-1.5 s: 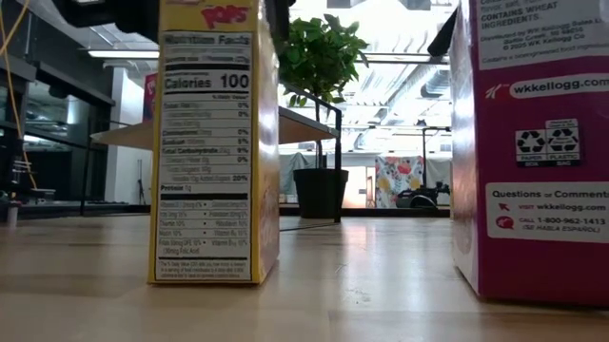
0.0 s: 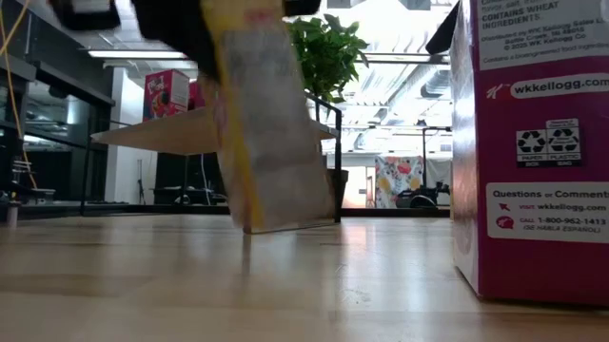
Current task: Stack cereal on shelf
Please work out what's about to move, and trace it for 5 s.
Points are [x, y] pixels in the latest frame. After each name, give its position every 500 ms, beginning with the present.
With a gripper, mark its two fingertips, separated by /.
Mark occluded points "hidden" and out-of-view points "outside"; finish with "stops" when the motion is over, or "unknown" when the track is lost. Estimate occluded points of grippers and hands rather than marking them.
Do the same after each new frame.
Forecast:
yellow Pops cereal box: [268, 110] [266, 101] [264, 92] [262, 84] [261, 86] [261, 71] [263, 51] [265, 57] [264, 69] [259, 78] [255, 82]
left gripper: [215, 79]/[284, 63] [228, 77]/[278, 65] [241, 75]/[273, 67] [254, 73]/[268, 69] [256, 75]/[269, 72] [257, 58]/[270, 56] [262, 36]/[273, 35] [264, 42]/[274, 42] [265, 59]/[273, 57] [259, 69]/[269, 66] [254, 70]/[265, 68]

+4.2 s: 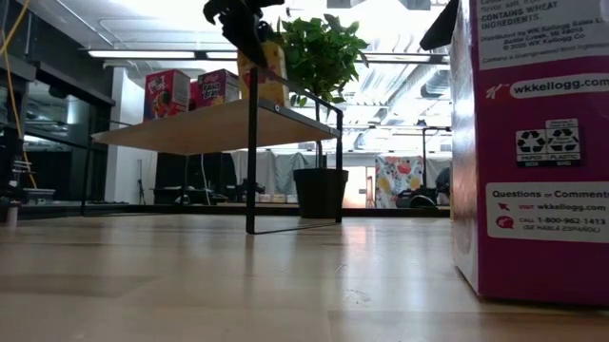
yellow Pops cereal box: [264, 76] [256, 80] [255, 84] [253, 84] [254, 84] stops
left gripper: [265, 68]/[273, 65] [256, 69]/[266, 66] [253, 71]/[264, 69] [250, 73]/[262, 71] [251, 72]/[263, 70] [251, 73]/[267, 72] outside outside outside outside outside
right gripper: [421, 47]/[426, 49] [421, 47]/[426, 49] [421, 47]/[426, 49] [421, 47]/[426, 49] [421, 47]/[426, 49] [421, 47]/[426, 49] [420, 47]/[426, 50] [419, 47]/[425, 50] [403, 65]/[409, 68] [415, 89]/[438, 88] [466, 105]/[509, 105]

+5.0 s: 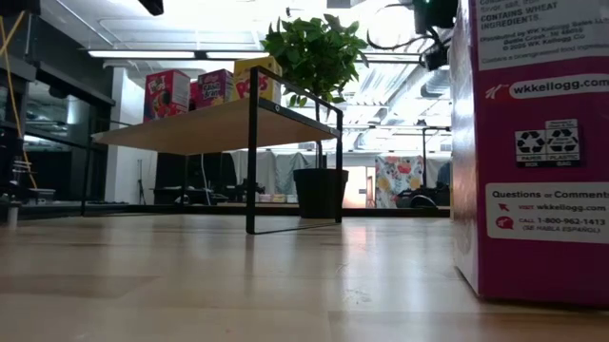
yellow Pops cereal box: hidden hidden hidden hidden hidden hidden [462, 169] hidden [281, 17] [279, 58] [274, 68]
right gripper: [466, 105]/[509, 105] [468, 133]/[509, 133] [469, 161]/[509, 161] [471, 170]/[504, 170] [473, 173]/[500, 173] [471, 168]/[496, 168] [460, 147]/[483, 147] outside outside [285, 51]/[300, 51] [279, 50]/[294, 50]

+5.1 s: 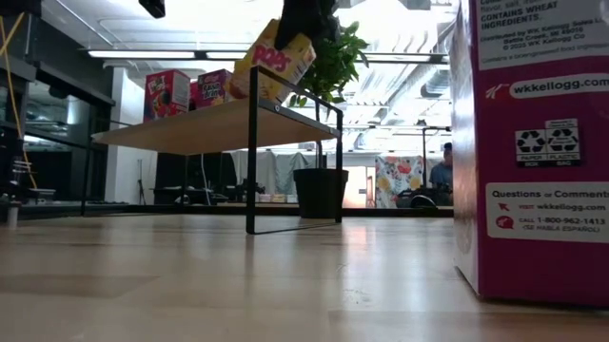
yellow Pops cereal box: [273, 67] [252, 73] [249, 75] [248, 75] [248, 75] [249, 75] [252, 77] [248, 77] [243, 79] stops
left gripper: outside outside outside outside [228, 60]/[226, 57] [241, 88]/[238, 85] [237, 99]/[235, 96] [229, 91]/[227, 88] [226, 90]/[224, 87] [199, 35]/[197, 32] outside
right gripper: [278, 49]/[293, 49] [250, 40]/[284, 45] outside outside [292, 80]/[297, 82] [298, 86]/[303, 88] [274, 74]/[278, 76] [265, 74]/[268, 76] [263, 81]/[266, 83] [312, 62]/[317, 64] outside

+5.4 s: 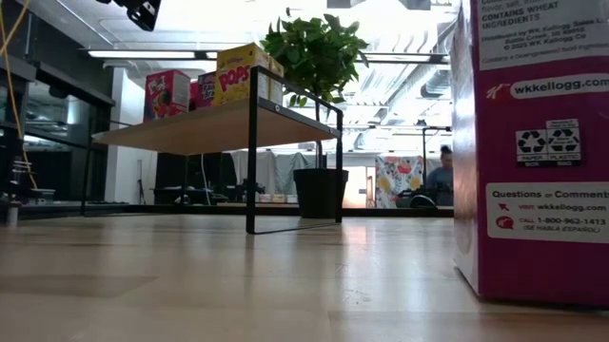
purple Raisin Bran cereal box: [536, 128] [536, 128] [536, 128] [536, 128] [536, 128] [518, 124] [497, 119] [475, 113] [325, 41] [240, 7] [231, 8]
right gripper: outside outside outside outside [424, 40]/[533, 33] [429, 46]/[532, 41] [435, 53]/[530, 50] [441, 60]/[528, 60] outside outside outside

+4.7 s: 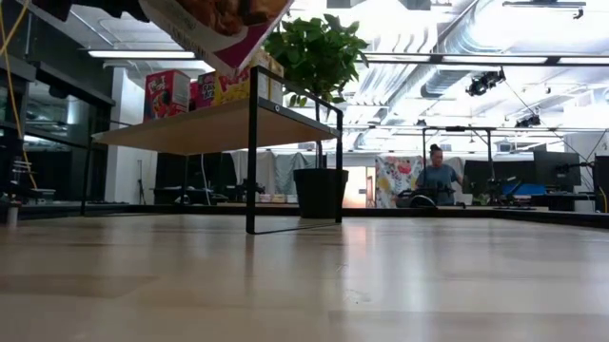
purple Raisin Bran cereal box: [225, 4] [224, 6] [215, 5] [208, 5] [197, 3] [199, 7] [196, 8] [182, 13] [170, 24] [166, 53] [169, 64]
left gripper: outside outside outside outside outside outside outside outside [174, 27]/[176, 25] [169, 57]/[172, 55] [173, 70]/[176, 67]

